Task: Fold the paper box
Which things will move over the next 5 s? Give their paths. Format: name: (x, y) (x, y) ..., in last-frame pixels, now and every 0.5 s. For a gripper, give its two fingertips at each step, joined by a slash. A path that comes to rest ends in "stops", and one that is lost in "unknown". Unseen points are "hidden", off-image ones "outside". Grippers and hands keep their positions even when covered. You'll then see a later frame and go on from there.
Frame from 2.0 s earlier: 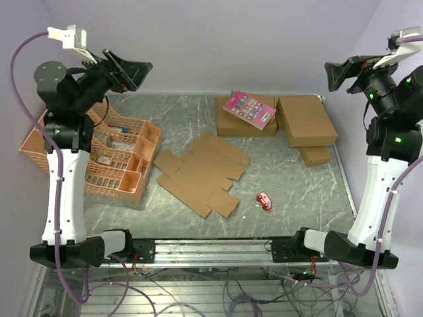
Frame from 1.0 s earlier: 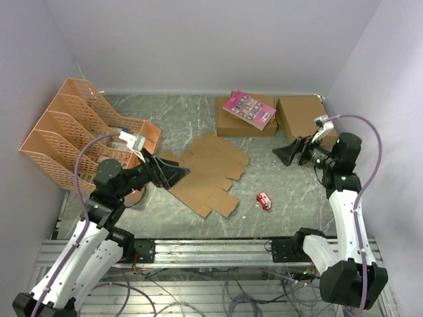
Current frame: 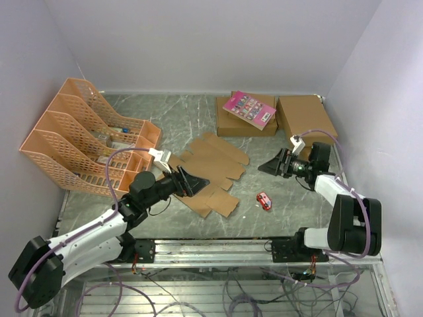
flat brown cardboard box blank: (202, 174) (202, 174) (202, 174) (203, 172) (209, 169) (215, 164) (220, 153) stops
robot's left gripper: (198, 178)/(208, 180) (196, 179)/(208, 180) (193, 179)/(205, 179) (189, 178)/(201, 178) (187, 179)/(199, 179) (178, 148)/(196, 153) (174, 113)/(189, 124) (180, 102)/(189, 120) (206, 110)/(210, 128) (213, 122)/(213, 122) (200, 131)/(200, 131)
robot's right gripper: (259, 167)/(267, 169) (247, 175)/(253, 176) (239, 170)/(243, 173) (236, 166)/(240, 170) (238, 165)/(239, 165) (246, 154)/(247, 154) (253, 140)/(253, 139) (253, 136)/(253, 135) (252, 137)/(252, 136) (252, 136)/(252, 135) (254, 147)/(260, 126)

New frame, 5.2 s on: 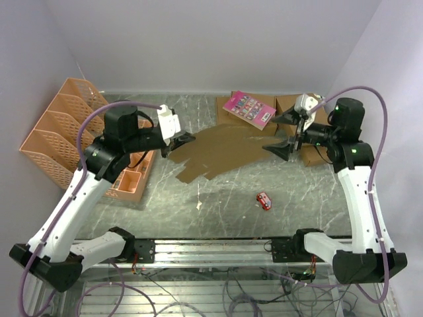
flat brown cardboard box blank: (221, 151) (222, 161) (222, 161) (222, 163) (221, 159) (222, 161) (220, 155) (217, 146) (224, 144) (227, 146) (229, 150)
robot's left gripper: (195, 138)/(195, 138) (191, 146)/(191, 146) (192, 146)/(192, 146) (193, 145)/(193, 145) (196, 147)/(196, 147) (198, 146)/(198, 146) (188, 149)/(188, 149) (181, 138)/(181, 138) (187, 136)/(187, 136) stops
robot's right gripper: (262, 145)/(271, 120) (258, 136)/(260, 122) (250, 149)/(251, 140) (244, 159)/(244, 149) (242, 155)/(242, 149) (242, 154)/(242, 153) (268, 138)/(275, 115) (295, 124)/(298, 122) (283, 136)/(285, 133) (284, 133)/(285, 131) (279, 143)/(280, 141)

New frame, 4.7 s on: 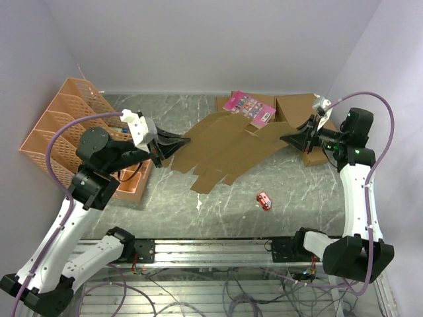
flat brown cardboard box blank: (229, 147) (229, 152) (228, 151) (231, 149) (228, 146) (221, 140) (218, 133) (219, 136) (226, 137) (231, 135) (244, 131)
robot's left gripper: (189, 138)/(189, 138) (191, 136)/(191, 136) (190, 131)/(190, 131) (190, 126)/(190, 126) (190, 122)/(190, 122) (185, 119)/(185, 119) (181, 118)/(181, 118) (184, 121)/(184, 121) (188, 125)/(188, 125) (186, 124)/(188, 133) (177, 119)/(184, 135)
robot's right gripper: (280, 136)/(281, 135) (278, 147)/(279, 144) (277, 154)/(278, 150) (276, 157)/(277, 151) (276, 155)/(278, 149) (274, 157)/(276, 150) (278, 151)/(282, 142) (281, 154)/(290, 128) (270, 138)/(275, 120) (272, 123)/(273, 122) (273, 123)/(274, 122)

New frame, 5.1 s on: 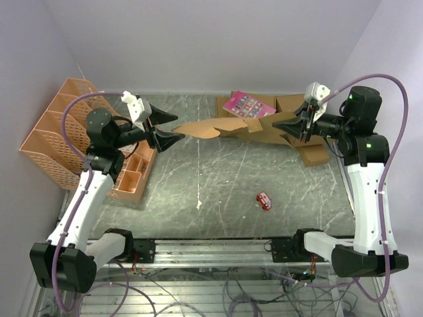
flat brown cardboard box blank: (246, 130) (243, 129) (235, 128) (226, 122) (217, 116) (222, 126) (225, 126) (225, 127) (224, 127) (223, 128) (223, 124)
robot's left gripper: (177, 118)/(184, 134) (177, 117)/(183, 130) (182, 121)/(182, 121) (183, 120)/(183, 120) (174, 123)/(174, 123) (172, 128)/(172, 128) (174, 128)/(174, 128) (174, 128)/(174, 128) (174, 127)/(174, 127) (173, 127)/(173, 127) (174, 124)/(174, 124)
robot's right gripper: (273, 123)/(273, 122) (270, 122)/(270, 121) (270, 121)/(270, 120) (269, 119)/(271, 115) (301, 112)/(315, 94) (309, 112)/(311, 110) (285, 123)/(286, 120) (281, 130)/(282, 126) (278, 135)/(279, 130) stops

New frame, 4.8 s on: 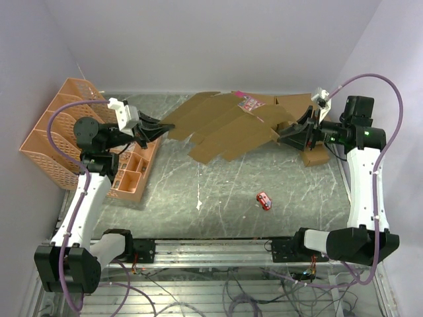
robot's right gripper: (277, 139)/(279, 133) (276, 132)/(278, 126) (277, 126)/(277, 126) (277, 127)/(280, 121) (282, 118)/(285, 111) (283, 123)/(285, 115) (292, 126)/(295, 118) (288, 120)/(289, 114) (278, 129)/(279, 120) (274, 130)/(275, 123) (274, 131)/(273, 125)

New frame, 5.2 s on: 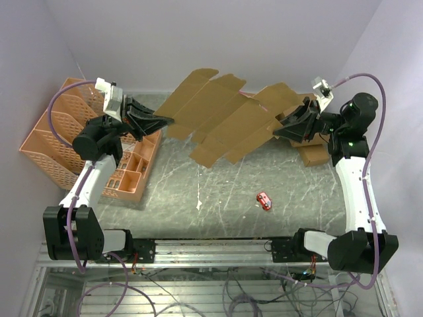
flat brown cardboard box blank: (223, 118) (223, 119) (224, 119) (222, 132) (221, 149) (216, 152) (214, 152) (216, 152) (218, 153) (219, 158) (218, 160)
robot's left gripper: (173, 119)/(173, 119) (173, 119)/(173, 119) (173, 120)/(173, 120) (173, 136)/(173, 136) (177, 154)/(177, 154) (179, 155)/(179, 155) (183, 157)/(183, 157) (185, 153)/(185, 153) (192, 151)/(192, 151) (198, 158)/(198, 158) (199, 158)/(199, 158)
robot's right gripper: (273, 131)/(273, 125) (273, 128)/(272, 127) (272, 124)/(272, 123) (266, 142)/(266, 141) (261, 154)/(261, 153) (261, 160)/(266, 145) (267, 158)/(274, 137) (259, 153)/(265, 141) (261, 148)/(262, 147) (259, 156)/(259, 155) (258, 161)/(259, 160)

